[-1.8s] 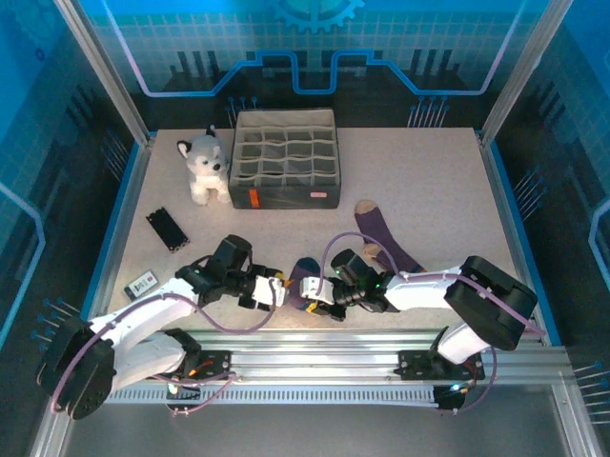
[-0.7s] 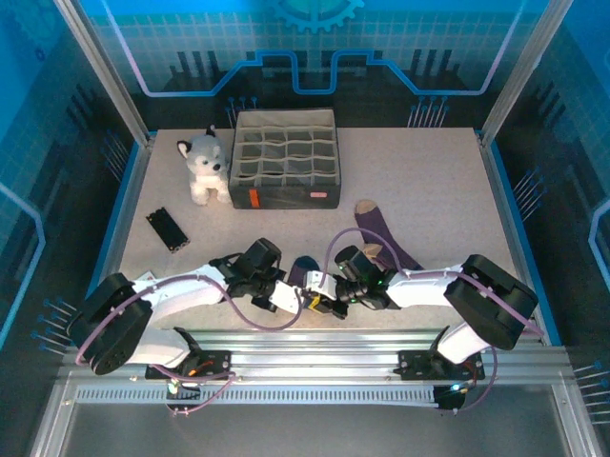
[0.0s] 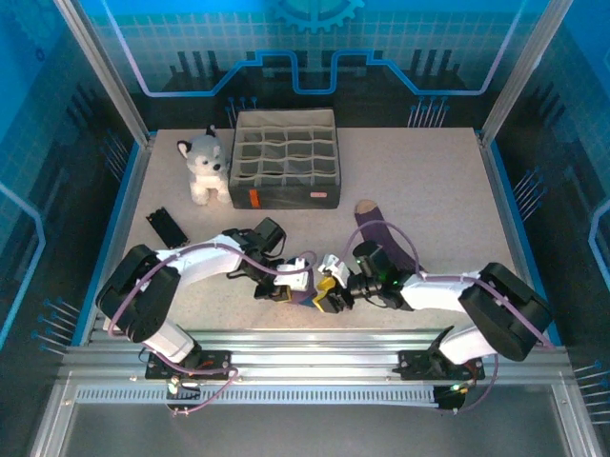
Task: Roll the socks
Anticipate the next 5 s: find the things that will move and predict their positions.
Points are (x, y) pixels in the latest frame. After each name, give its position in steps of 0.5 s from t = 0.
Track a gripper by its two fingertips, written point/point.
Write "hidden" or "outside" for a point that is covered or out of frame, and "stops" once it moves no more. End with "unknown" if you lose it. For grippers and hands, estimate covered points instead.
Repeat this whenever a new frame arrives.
folded purple sock with teal cuff: (302, 288) (297, 288) (293, 287) (289, 285) (285, 284) (283, 285) (285, 286) (291, 287) (290, 289) (285, 301) (284, 303)
robot's left gripper: (288, 297)/(288, 298) (286, 296)/(286, 296) (285, 297)/(285, 297) (282, 297)/(282, 297) (282, 279)/(284, 286) (260, 261)/(269, 261) (267, 277)/(274, 274) (288, 273)/(288, 273) (293, 272)/(293, 272) (293, 272)/(293, 272) (289, 253)/(294, 253)
robot's right gripper: (315, 301)/(319, 288) (314, 306)/(318, 287) (306, 310)/(305, 289) (299, 298)/(299, 293) (299, 295)/(299, 292) (299, 296)/(299, 293) (301, 297)/(301, 294) (305, 301)/(304, 298) (300, 307)/(300, 304) (294, 309)/(294, 307) (294, 311)/(294, 308)

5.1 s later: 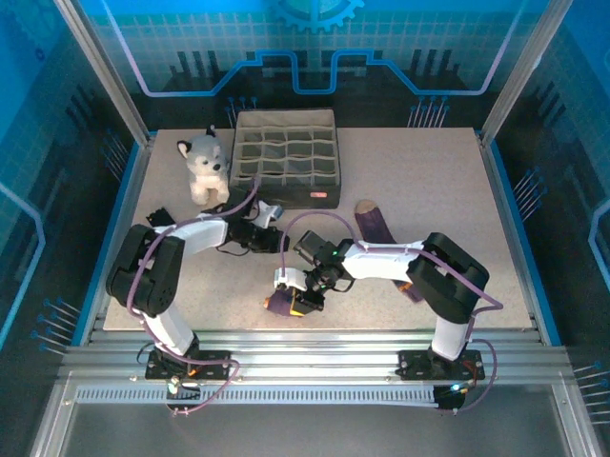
folded purple sock with teal cuff: (284, 303) (284, 301) (289, 294) (291, 291) (291, 290) (293, 287) (295, 286) (292, 285) stops
robot's left gripper: (284, 248)/(290, 248) (260, 226)/(266, 231) (261, 261)/(263, 271) (278, 298)/(275, 307) (283, 292)/(280, 303) (286, 291)/(284, 297) (285, 290)/(284, 294) stops
robot's right gripper: (295, 310)/(295, 308) (295, 308)/(295, 306) (296, 305)/(296, 303) (298, 299)/(298, 298) (298, 300)/(298, 298) (298, 301)/(300, 295) (308, 287)/(312, 274) (311, 310)/(313, 290) (303, 306)/(302, 284) (300, 306)/(301, 285) (302, 311)/(303, 288)

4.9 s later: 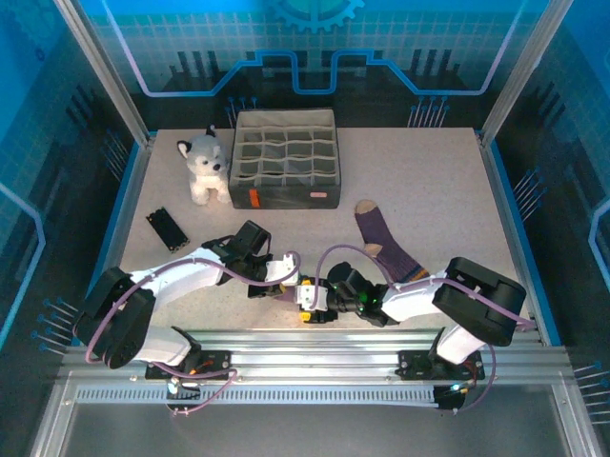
robot's left gripper: (283, 287)/(283, 290) (283, 289)/(282, 292) (278, 288)/(278, 291) (280, 290)/(279, 293) (279, 291)/(278, 294) (278, 292)/(278, 294) (275, 293)/(275, 295) (276, 282)/(275, 290) (279, 257)/(279, 268) (274, 270)/(275, 284) (284, 270)/(285, 305)
robot's right gripper: (302, 311)/(303, 289) (300, 300)/(303, 277) (294, 297)/(297, 275) (295, 287)/(300, 264) (296, 296)/(298, 273) (292, 300)/(293, 276) (289, 299)/(290, 282) (292, 289)/(292, 288) (299, 281)/(299, 280) (299, 280)/(299, 279) (305, 277)/(305, 277)

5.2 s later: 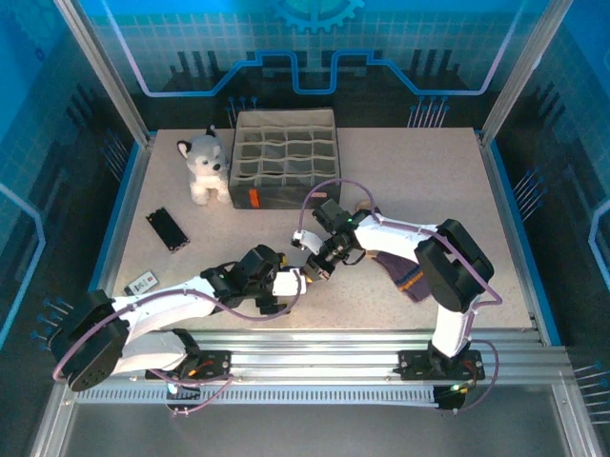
folded purple sock with teal cuff: (294, 279) (295, 278) (296, 276) (299, 275) (301, 274) (301, 274) (302, 274) (302, 273) (305, 272) (312, 270) (311, 270)
robot's left gripper: (286, 266)/(288, 301) (285, 257)/(294, 292) (289, 269)/(295, 292) (291, 270)/(296, 291) (295, 263)/(300, 285) (294, 271)/(297, 290) (297, 275)/(298, 276) (301, 278)/(302, 280) (303, 274)/(305, 275) (312, 273)/(314, 274) (312, 272)/(314, 273)
robot's right gripper: (306, 277)/(307, 277) (307, 276)/(307, 276) (307, 276)/(307, 276) (308, 275)/(308, 274) (308, 274)/(309, 274) (307, 274)/(308, 274) (310, 271)/(311, 271) (317, 247)/(327, 243) (337, 253)/(351, 253) (335, 269)/(351, 274) (321, 266)/(337, 276)

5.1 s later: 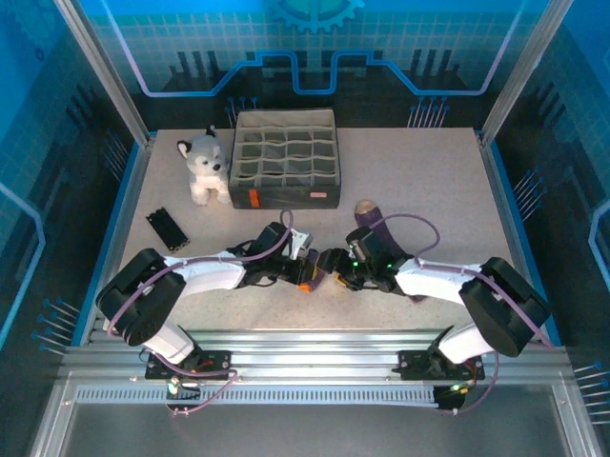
folded purple sock with teal cuff: (311, 270) (310, 270) (309, 270) (307, 272) (306, 273) (312, 251) (315, 225) (313, 192) (307, 148) (310, 136) (312, 135)
robot's left gripper: (311, 272)/(313, 273) (310, 272)/(311, 273) (308, 272)/(310, 272) (307, 273)/(309, 273) (296, 276)/(307, 282) (286, 252)/(298, 258) (284, 225)/(295, 227) (285, 206)/(296, 207) (291, 174)/(301, 174) (290, 183)/(300, 184) (290, 184)/(299, 185)
robot's right gripper: (319, 265)/(335, 276) (313, 263)/(328, 276) (308, 261)/(320, 272) (309, 263)/(317, 268) (304, 266)/(311, 269) (314, 241)/(320, 241) (319, 199)/(323, 199) (316, 179)/(319, 179) (308, 143)/(311, 142) (314, 130)/(317, 129) (313, 130)/(316, 129)

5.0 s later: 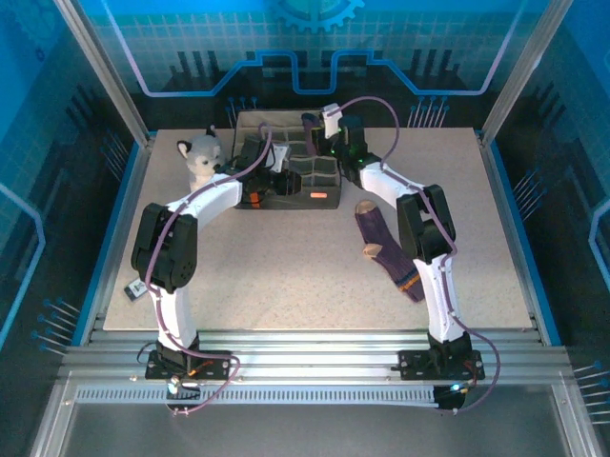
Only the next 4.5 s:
folded purple sock with teal cuff: (312, 135) (317, 133) (320, 135) (323, 136) (326, 135) (315, 141) stops
robot's right gripper: (314, 130)/(317, 129) (319, 128)/(322, 127) (325, 132)/(328, 131) (326, 133)/(328, 132) (329, 130)/(332, 129) (319, 136)/(321, 135) (320, 141)/(323, 140) (321, 144)/(327, 142) (320, 149)/(336, 146) (320, 119)/(330, 118)

